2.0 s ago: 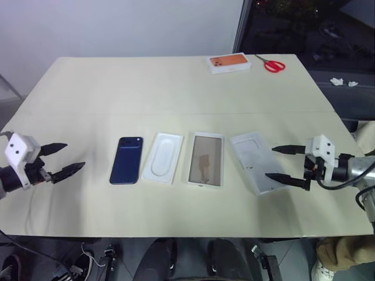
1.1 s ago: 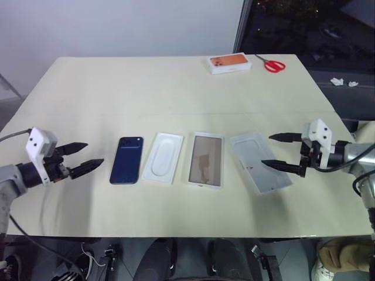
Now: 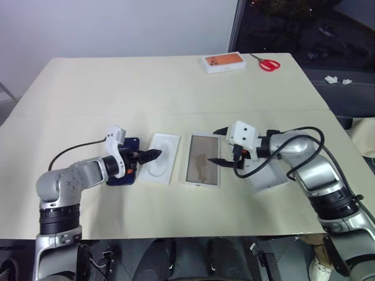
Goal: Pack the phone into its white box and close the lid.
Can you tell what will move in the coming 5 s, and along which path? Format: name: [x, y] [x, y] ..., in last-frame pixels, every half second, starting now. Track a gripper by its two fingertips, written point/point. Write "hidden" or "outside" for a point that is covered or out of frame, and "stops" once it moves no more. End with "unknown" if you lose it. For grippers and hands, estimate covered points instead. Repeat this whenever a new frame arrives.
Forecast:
white insert tray: [162, 157] [162, 157] [163, 157] [161, 156] [155, 150] [158, 146] [167, 138] [177, 141] [187, 145] [190, 146] [190, 147]
white box base: [206, 159] [206, 159] [206, 159] [206, 159] [203, 159] [197, 156] [192, 148] stops
left gripper: [157, 152]/[162, 151] [161, 154]/[166, 151] [156, 156]/[160, 154] [149, 156]/[151, 155] [144, 149]/[146, 148] [146, 145]/[148, 144] [155, 138]/[157, 137] [164, 139]/[167, 137] [172, 141]/[177, 137] [147, 134]/[158, 138] [135, 129]/[150, 139]
right gripper: [213, 133]/[207, 159] [213, 131]/[207, 158] [212, 133]/[206, 160] [207, 139]/[203, 166] [197, 177]/[197, 184] [199, 179]/[198, 183] [186, 161]/[186, 181] [199, 149]/[197, 169] [214, 139]/[210, 157] [196, 140]/[196, 147] [188, 147]/[189, 149]

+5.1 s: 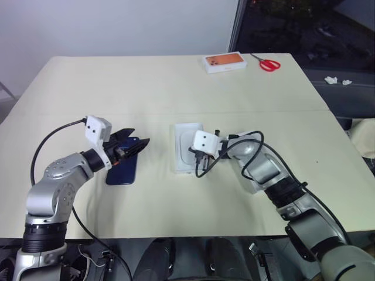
white insert tray: [190, 147] [192, 147] [192, 147] [192, 147] [195, 151] [199, 162] stops
white box base: [192, 148] [192, 148] [192, 148] [192, 148] [195, 153] [200, 163] stops
left gripper: [135, 129]/[150, 139] [139, 131]/[154, 139] [148, 137]/[160, 142] [167, 148]/[169, 148] [177, 155]/[179, 155] [181, 168]/[183, 169] [169, 164]/[172, 165] [128, 151]/[134, 152] [109, 158]/[113, 156] [112, 162]/[116, 159] [123, 162]/[130, 157]
right gripper: [188, 149]/[189, 150] [196, 142]/[197, 144] [204, 134]/[205, 135] [208, 144]/[208, 145] [210, 155]/[211, 156] [216, 163]/[217, 165] [213, 156]/[213, 158] [181, 137]/[182, 139] [151, 150]/[152, 152] [139, 158]/[140, 159] [139, 158]/[140, 159]

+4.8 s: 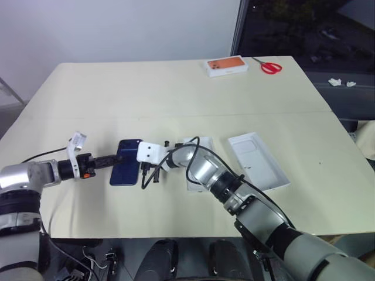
dark blue phone: [127, 162] [129, 159] [132, 163] [133, 163] [129, 159] [129, 156] [131, 155] [132, 156] [132, 156] [124, 147] [122, 145]
white insert tray: [199, 162] [199, 162] [199, 162] [199, 162] [199, 162] [199, 162] [199, 162] [199, 163] [195, 162] [178, 151] [174, 150]
white box base: [199, 163] [199, 163] [199, 163] [199, 163] [199, 163] [199, 163] [199, 163] [199, 164] [195, 163] [178, 152] [174, 151]
left gripper: [117, 162]/[125, 157] [132, 162]/[139, 157] [135, 169]/[139, 166] [136, 170]/[139, 167] [135, 164]/[137, 162] [135, 161]/[137, 159] [136, 160]/[139, 158] [138, 160]/[140, 159] [138, 161]/[141, 159] [131, 152]/[133, 150] [129, 150]/[131, 149]
right gripper: [138, 158]/[139, 160] [141, 157]/[141, 159] [143, 158]/[144, 160] [145, 156]/[146, 158] [155, 137]/[155, 138] [180, 150]/[180, 158] [191, 172]/[193, 189] [196, 180]/[197, 195] [195, 181]/[196, 190] [174, 170]/[173, 177] [169, 161]/[167, 178]

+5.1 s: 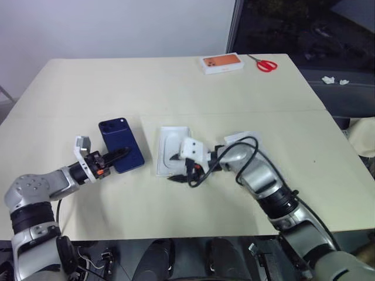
dark blue phone: [121, 145] [163, 145] [166, 147] [166, 147] [173, 150] [174, 151] [181, 152] [199, 155] [219, 156] [232, 156] [227, 159]
white box base: [173, 151] [172, 152] [172, 150] [171, 151] [174, 152] [175, 152] [182, 153] [200, 156] [220, 157] [232, 158] [228, 160]
white box lid with blue phone picture: [255, 161] [255, 161] [255, 161] [255, 161] [255, 161] [255, 161] [259, 162] [267, 165] [279, 167] [288, 165] [285, 162]
left gripper: [129, 150]/[131, 149] [166, 153]/[169, 152] [167, 150]/[171, 148] [169, 149]/[176, 145] [165, 149]/[172, 145] [153, 144]/[158, 142] [153, 142]/[156, 141] [177, 147]/[180, 147] [201, 150]/[203, 150] [213, 150]/[215, 150] [209, 151]/[211, 151]
right gripper: [169, 159]/[167, 179] [200, 146]/[197, 164] [208, 145]/[204, 162] [205, 142]/[200, 159] [201, 142]/[196, 159] [201, 141]/[197, 155] [206, 142]/[204, 149] [218, 147]/[217, 150] [233, 149]/[234, 151] [246, 149]/[246, 151] [242, 152]/[243, 154]

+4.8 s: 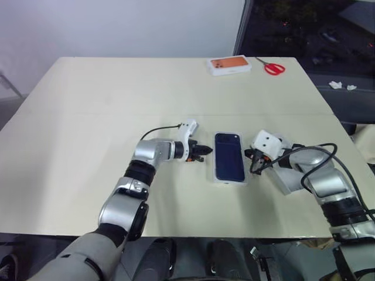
dark blue phone: [229, 157] [225, 161] [221, 163] [219, 164] [220, 164] [222, 164] [222, 164] [218, 163] stops
white box base: [229, 159] [226, 162] [222, 164] [220, 165] [221, 165] [222, 165] [223, 165] [219, 164] stops
white box lid with blue phone picture: [286, 163] [284, 162] [282, 161] [281, 161] [283, 161] [286, 162] [287, 162] [260, 136] [215, 141] [190, 148] [191, 156]
left gripper: [211, 150]/[213, 150] [206, 154]/[209, 154] [201, 155]/[203, 155] [190, 146]/[197, 150] [173, 134]/[184, 148] [165, 142]/[173, 164] [166, 145]/[174, 170] [166, 138]/[175, 161] [157, 131]/[168, 153] [157, 133]/[168, 154] [174, 149]/[182, 164]
right gripper: [244, 151]/[244, 153] [240, 154]/[240, 156] [236, 156]/[237, 158] [237, 150]/[233, 159] [251, 144]/[242, 162] [266, 154]/[257, 171] [270, 170]/[267, 173] [248, 142]/[246, 143] [210, 146]/[207, 145] [189, 150]/[186, 147] [205, 151]/[200, 147]

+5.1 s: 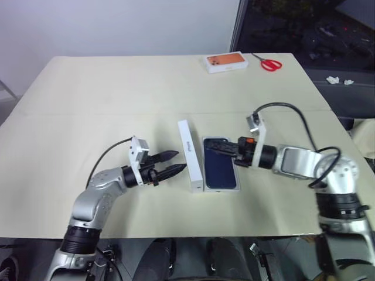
white box lid with blue phone picture: [191, 156] [205, 157] [208, 162] [209, 162] [212, 162] [220, 161] [223, 162] [225, 163] [225, 164] stops
left gripper: [179, 152]/[187, 164] [202, 152]/[204, 152] [197, 149]/[200, 150] [188, 161]/[191, 162] [190, 164]/[192, 165] [199, 164]/[201, 165] [202, 164]/[205, 166] [202, 163]/[205, 164] [201, 161]/[203, 161] [211, 154]/[214, 155] [212, 163]/[214, 164]
right gripper: [210, 150]/[206, 146] [230, 146]/[227, 153] [233, 137]/[229, 145] [231, 145]/[227, 155] [230, 151]/[228, 155] [235, 151]/[235, 153] [240, 156]/[239, 158] [242, 154]/[242, 156] [244, 149]/[244, 150] [238, 146]/[238, 147] [233, 163]/[233, 165]

